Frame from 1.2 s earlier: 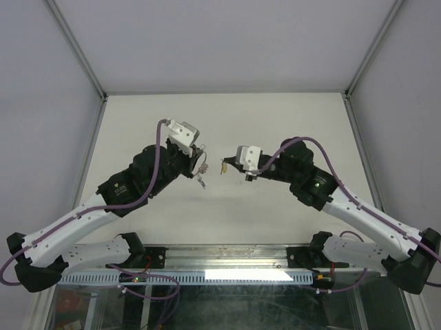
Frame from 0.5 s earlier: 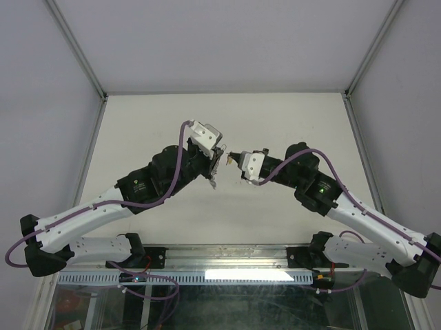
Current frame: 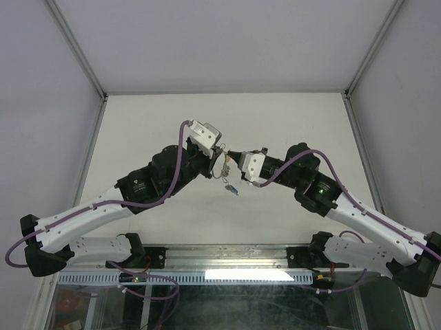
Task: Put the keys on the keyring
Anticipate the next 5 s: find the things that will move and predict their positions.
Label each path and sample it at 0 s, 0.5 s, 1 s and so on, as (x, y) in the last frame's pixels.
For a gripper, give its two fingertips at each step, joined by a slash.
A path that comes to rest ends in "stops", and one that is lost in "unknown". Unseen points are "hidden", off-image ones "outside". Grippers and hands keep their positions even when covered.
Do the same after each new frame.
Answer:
large metal keyring with clips: (220, 164) (220, 161) (220, 160) (221, 161) (222, 164) (227, 174) (232, 186) (234, 192) (233, 181) (232, 175) (232, 175)
yellow-tagged key: (227, 158) (227, 157) (226, 156) (228, 153) (231, 155) (239, 165) (244, 176) (245, 183) (238, 175) (233, 170) (232, 169)
blue-tagged key: (232, 189) (220, 179) (217, 179) (220, 181) (219, 182) (225, 189) (229, 200) (225, 204) (227, 195) (231, 197) (230, 197)
robot's left gripper: (221, 149)/(222, 150) (221, 149)/(222, 150) (221, 149)/(222, 150) (222, 150)/(223, 150) (224, 153)/(225, 154) (233, 165)/(233, 166) (239, 179)/(239, 181) (241, 185)/(242, 186) (238, 171)/(239, 172) (235, 163)/(236, 164) (235, 163)/(236, 164)
robot's right gripper: (227, 152)/(227, 152) (227, 150)/(227, 150) (227, 150)/(227, 150) (227, 148)/(227, 148) (230, 146)/(230, 146) (238, 158)/(238, 158) (244, 172)/(244, 172) (246, 162)/(249, 156) (253, 158)/(261, 152) (237, 163)/(244, 163) (238, 158)/(243, 159)

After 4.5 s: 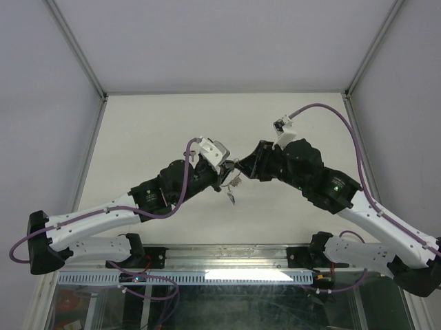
large metal keyring with clips: (232, 175) (232, 175) (232, 175) (233, 173) (238, 173) (239, 171) (234, 172) (226, 165) (254, 183) (249, 183) (234, 180)
yellow-tagged key: (233, 170) (232, 169) (232, 170) (233, 169) (236, 171) (238, 173) (237, 179) (230, 175) (254, 191) (254, 189) (243, 177)
blue-tagged key: (231, 197) (230, 197) (224, 192) hidden (238, 186) (239, 190) (229, 195) (223, 185) (242, 197) (238, 198) (224, 196)
robot's left gripper: (235, 163)/(236, 164) (235, 163)/(236, 164) (236, 164)/(236, 165) (234, 162)/(239, 167) (229, 166)/(240, 179) (234, 175)/(235, 176) (230, 176)/(230, 176) (223, 167)/(224, 168) (249, 183)/(250, 184) (238, 181)/(239, 182) (221, 170)/(228, 173)
robot's right gripper: (236, 164)/(244, 163) (239, 158)/(243, 158) (236, 157)/(238, 157) (236, 158)/(236, 158) (242, 156)/(242, 156) (245, 154)/(245, 154) (256, 149)/(267, 149) (255, 150)/(280, 149) (272, 149)/(298, 143) (262, 160)/(289, 154) (253, 167)/(278, 160)

